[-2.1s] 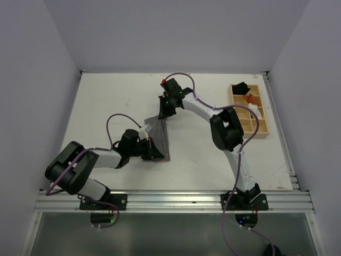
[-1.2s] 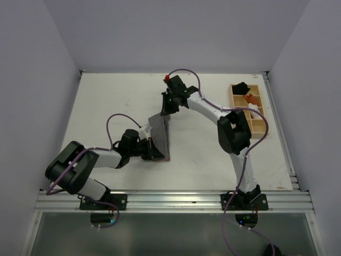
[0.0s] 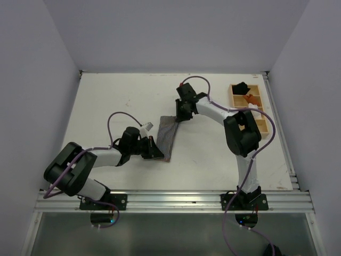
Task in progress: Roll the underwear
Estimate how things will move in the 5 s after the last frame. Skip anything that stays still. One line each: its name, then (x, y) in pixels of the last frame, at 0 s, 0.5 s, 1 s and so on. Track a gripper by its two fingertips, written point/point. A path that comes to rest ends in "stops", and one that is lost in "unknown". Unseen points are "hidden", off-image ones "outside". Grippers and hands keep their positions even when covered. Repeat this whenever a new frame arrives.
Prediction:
robot's left gripper: (163, 155)/(164, 155) (166, 149)/(166, 149) (171, 158)/(171, 158) (169, 159)/(170, 159) (166, 157)/(167, 157) (164, 165)/(164, 165) (164, 148)/(169, 148) (148, 137)/(155, 135) (148, 157)/(154, 155) (149, 158)/(155, 156) (151, 162)/(157, 159)
robot's right gripper: (177, 120)/(180, 120) (168, 124)/(170, 124) (166, 134)/(167, 134) (165, 127)/(167, 128) (160, 127)/(161, 128) (159, 125)/(161, 125) (160, 113)/(166, 115) (170, 142)/(181, 143) (167, 153)/(178, 154) (163, 160)/(172, 161) (166, 162)/(168, 162)

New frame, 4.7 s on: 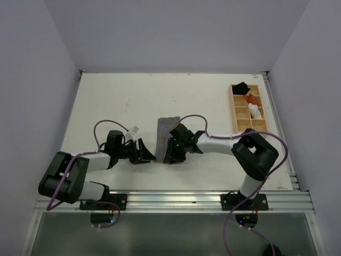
robot's left gripper: (150, 160)/(155, 158) (153, 162)/(158, 159) (155, 159)/(159, 156) (157, 158)/(161, 154) (158, 159)/(161, 155) (159, 162)/(161, 156) (159, 162)/(161, 156) (161, 162)/(161, 158) (161, 161)/(161, 159) (160, 155)/(161, 154) (159, 158)/(161, 156)
robot's right gripper: (165, 161)/(169, 163) (167, 162)/(168, 162) (168, 159)/(169, 160) (167, 160)/(168, 160) (166, 160)/(167, 160) (165, 161)/(166, 161) (164, 160)/(165, 160) (164, 161)/(165, 161) (167, 160)/(172, 161) (163, 157)/(170, 151) (166, 161)/(171, 152)

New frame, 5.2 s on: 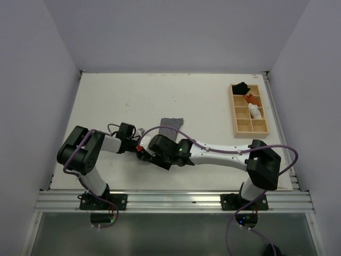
robot's left gripper: (160, 158)/(161, 156) (160, 157)/(161, 155) (161, 156)/(162, 154) (157, 158)/(160, 154) (149, 157)/(155, 150) (139, 139)/(144, 135) (144, 127)/(147, 128) (158, 136)/(159, 139) (162, 141)/(163, 145) (163, 144)/(163, 149) (165, 146)/(165, 146)
robot's right gripper: (163, 163)/(166, 153) (161, 164)/(164, 155) (162, 158)/(163, 154) (162, 158)/(162, 156) (165, 162)/(165, 160) (164, 158)/(165, 156) (167, 154)/(168, 153) stops

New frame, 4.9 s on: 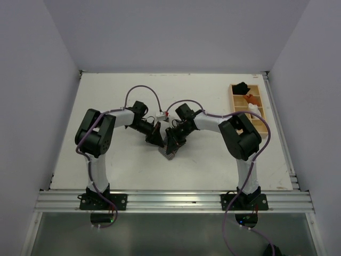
robot's left gripper: (164, 146)/(164, 146) (167, 145)/(167, 145) (167, 145)/(167, 146) (168, 145)/(168, 145) (168, 145)/(168, 145) (168, 145)/(168, 145) (168, 145)/(168, 145) (168, 145)/(168, 145) (167, 143)/(169, 147) (152, 130)/(157, 133) (132, 109)/(140, 113)
robot's right gripper: (167, 153)/(168, 153) (170, 151)/(174, 150) (173, 150)/(179, 148) (177, 140)/(185, 137) (167, 151)/(173, 143) (168, 152)/(171, 143) (169, 157)/(172, 148) (170, 156)/(172, 148) (171, 153)/(173, 150) (167, 154)/(169, 151) (162, 156)/(164, 155)

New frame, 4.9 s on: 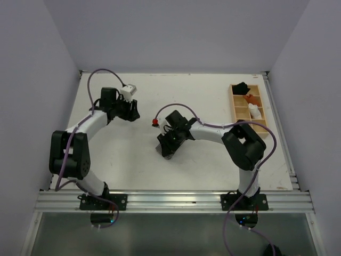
grey striped underwear: (174, 142) (171, 145) (172, 147) (173, 148) (173, 148) (175, 148) (180, 147) (183, 146) stops
robot's left gripper: (133, 113)/(140, 116) (142, 112)/(147, 117) (148, 109)/(150, 116) (159, 144)/(158, 152) (165, 152)/(163, 159) (166, 156)/(165, 159) (171, 154)/(170, 157) (173, 154)/(172, 156) (176, 154)/(176, 156) stops
robot's right gripper: (163, 156)/(165, 154) (161, 157)/(162, 156) (162, 160)/(163, 159) (164, 161)/(165, 161) (164, 161)/(165, 161) (165, 161)/(166, 161) (174, 158)/(178, 158) (188, 148)/(195, 147) (175, 154)/(182, 146) (177, 161)/(181, 152) (178, 160)/(180, 156)

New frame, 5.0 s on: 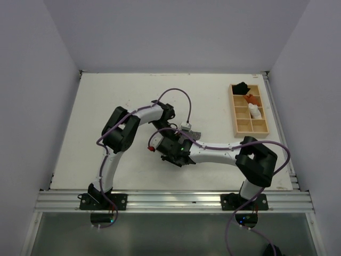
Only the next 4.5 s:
grey striped underwear: (185, 146) (181, 148) (176, 149) (177, 149) (178, 149) (177, 151) (175, 154) stops
robot's left gripper: (176, 155)/(176, 157) (171, 154)/(170, 158) (161, 139)/(163, 145) (136, 112)/(143, 119) (143, 76)/(156, 88) (137, 62)/(151, 70) (155, 125)/(161, 132) (160, 147)/(163, 152) (161, 153)/(165, 158) (166, 158)/(166, 158)
robot's right gripper: (178, 160)/(180, 156) (171, 161)/(173, 158) (168, 158)/(169, 156) (171, 158)/(173, 156) (173, 160)/(174, 159) (172, 161)/(173, 160) (170, 165)/(171, 165) stops

